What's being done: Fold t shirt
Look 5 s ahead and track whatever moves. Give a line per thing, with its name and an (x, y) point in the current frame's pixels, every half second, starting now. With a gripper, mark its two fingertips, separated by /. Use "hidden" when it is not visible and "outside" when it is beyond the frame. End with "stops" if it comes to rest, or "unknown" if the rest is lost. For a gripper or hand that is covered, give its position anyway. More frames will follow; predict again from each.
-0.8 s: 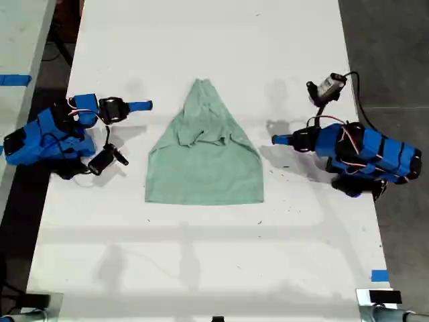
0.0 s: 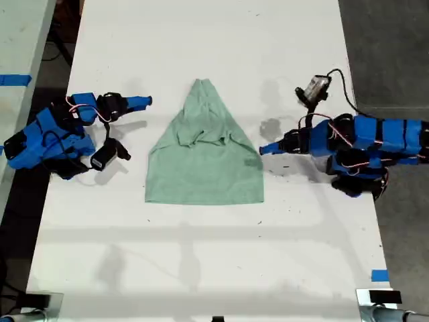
green t-shirt: (204, 154) (204, 154) (210, 157) (207, 160) (203, 162) stops
robot's right gripper: (272, 150)/(264, 149) (270, 176)/(257, 175) (268, 175)/(267, 175) (236, 175)/(234, 175) (219, 184)/(205, 189) (256, 158)/(252, 158) (281, 139)/(280, 139) stops

